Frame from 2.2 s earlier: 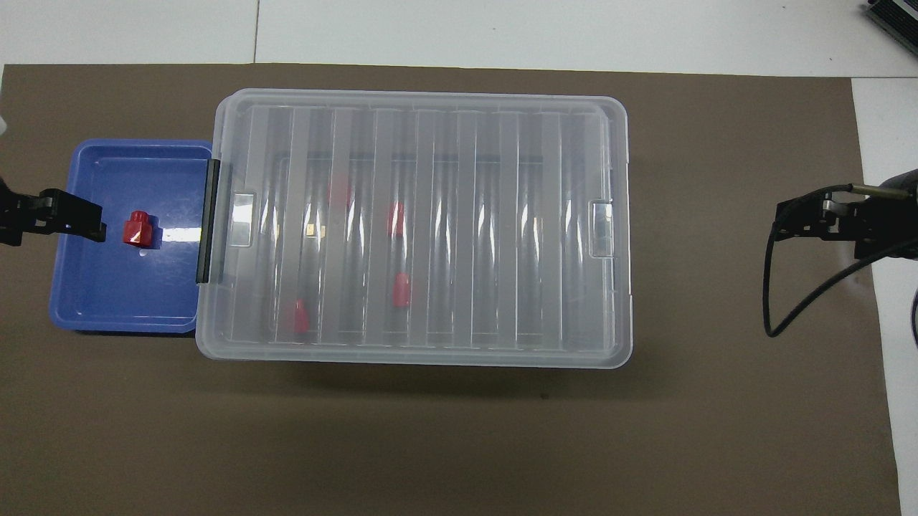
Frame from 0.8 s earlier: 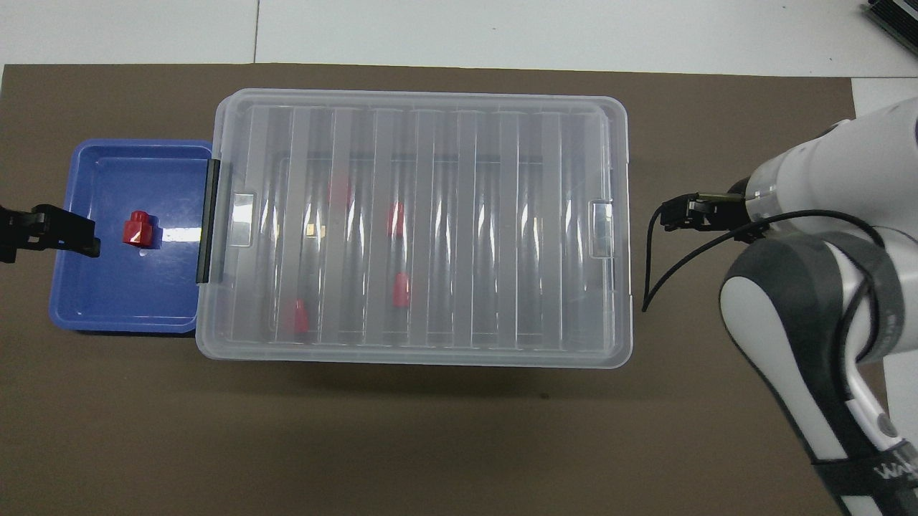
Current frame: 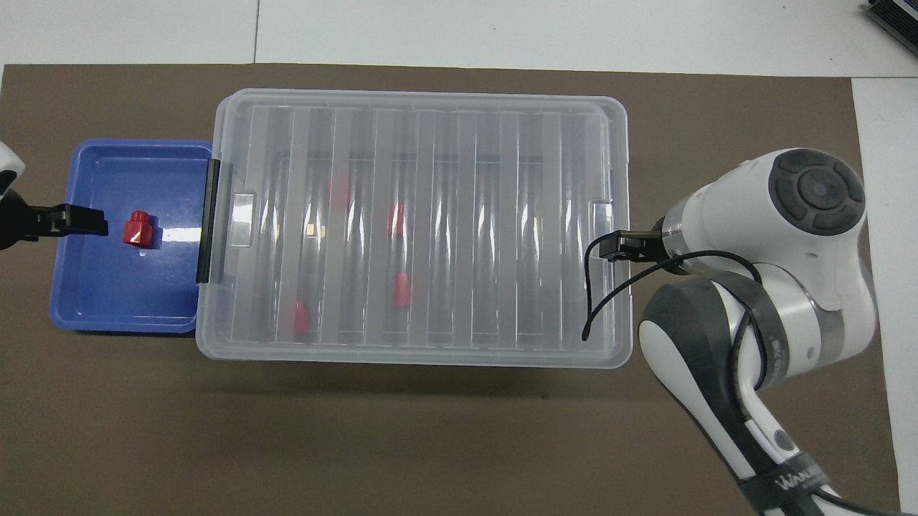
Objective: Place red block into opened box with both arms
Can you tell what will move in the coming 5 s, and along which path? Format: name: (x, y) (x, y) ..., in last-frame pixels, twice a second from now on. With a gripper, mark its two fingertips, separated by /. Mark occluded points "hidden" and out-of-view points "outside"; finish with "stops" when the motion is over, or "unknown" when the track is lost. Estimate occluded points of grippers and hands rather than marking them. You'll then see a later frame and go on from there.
clear ribbed plastic lid: (419, 228) (455, 228) (526, 229) (554, 231) (555, 231) (560, 231) (572, 231) (579, 231) stops
red block: (138, 229) (138, 229) (138, 229) (138, 229) (137, 229) (133, 224) (117, 204) (169, 182) (314, 207) (319, 243) (330, 262)
robot's left gripper: (113, 224)/(49, 229) (147, 241)/(93, 241) (161, 243)/(113, 241) (151, 229)/(118, 227) (152, 231)/(124, 229) (142, 227)/(122, 226) (134, 188)/(115, 196) (226, 163)/(210, 180) (323, 195)/(306, 208) (326, 240)/(308, 249) (339, 256)/(322, 262)
robot's right gripper: (679, 262)/(619, 256) (714, 265)/(653, 260) (785, 261)/(724, 266) (812, 260)/(752, 267) (812, 259)/(753, 267) (822, 260)/(762, 268) (833, 261)/(774, 269) (841, 260)/(781, 268) (866, 241)/(800, 244) (835, 238)/(764, 229) (854, 225)/(776, 211)

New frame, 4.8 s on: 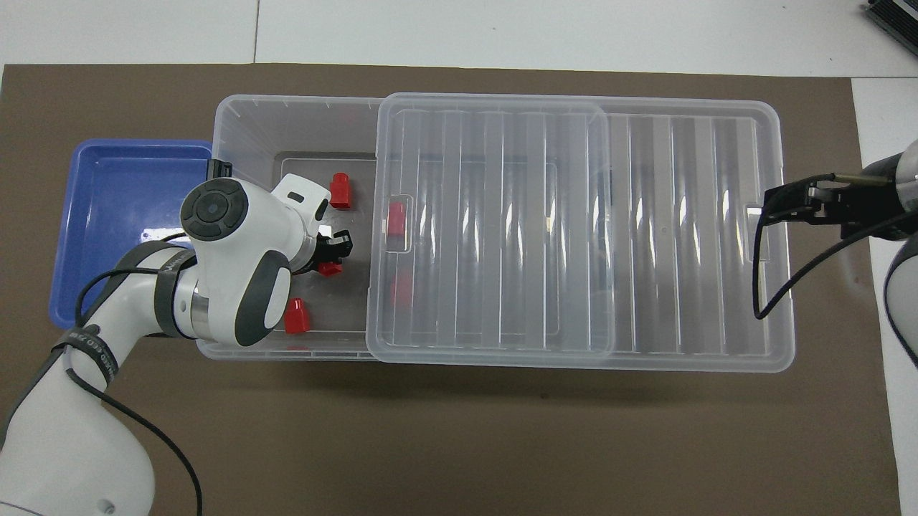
clear ribbed plastic lid: (579, 231) (579, 231) (579, 231) (579, 231) (579, 231) (579, 231) (573, 230) (541, 229) (481, 228) (453, 228) (437, 228)
robot's left gripper: (336, 255)/(318, 261) (343, 255)/(317, 264) (300, 229)/(242, 249) (131, 233)/(58, 244) (7, 273)/outside (53, 268)/outside (70, 256)/outside (79, 236)/(6, 227) (77, 238)/(4, 228) (51, 230)/outside (59, 232)/outside
robot's right gripper: (849, 230)/(772, 218) (863, 225)/(784, 211) (872, 233)/(793, 218) (861, 232)/(817, 222) (865, 219)/(864, 219) (844, 232)/(843, 232) (809, 229)/(809, 229) (757, 223)/(757, 223) (695, 229)/(695, 229) (661, 235)/(660, 235) (648, 238)/(647, 238)

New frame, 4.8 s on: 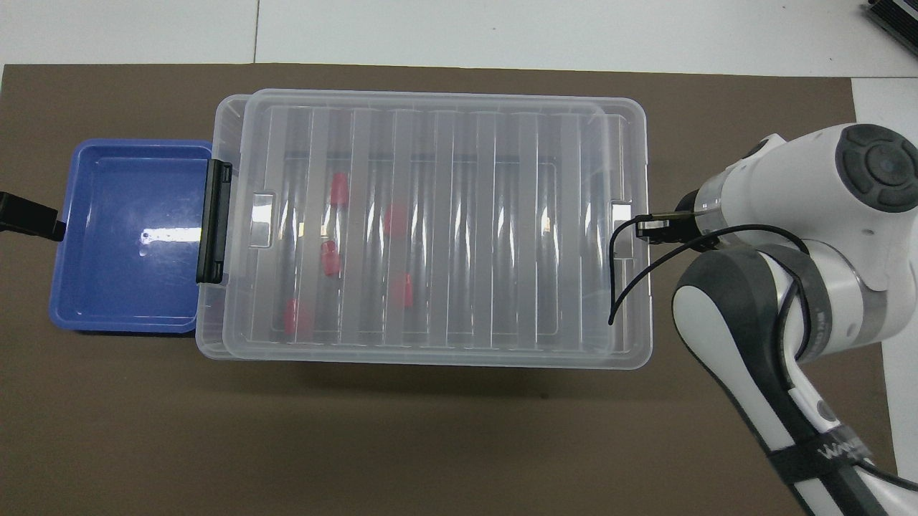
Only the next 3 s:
robot's left gripper: (56, 232)/outside (75, 232)/outside (67, 232)/outside (65, 233)/outside (78, 232)/outside (114, 233)/(37, 217) (118, 233)/(42, 218)
robot's right gripper: (653, 237)/(652, 237) (644, 239)/(644, 239) (644, 239)/(644, 239) (656, 239)/(652, 238) (763, 241)/(708, 232) (875, 230)/(800, 210) (891, 246)/(811, 225)

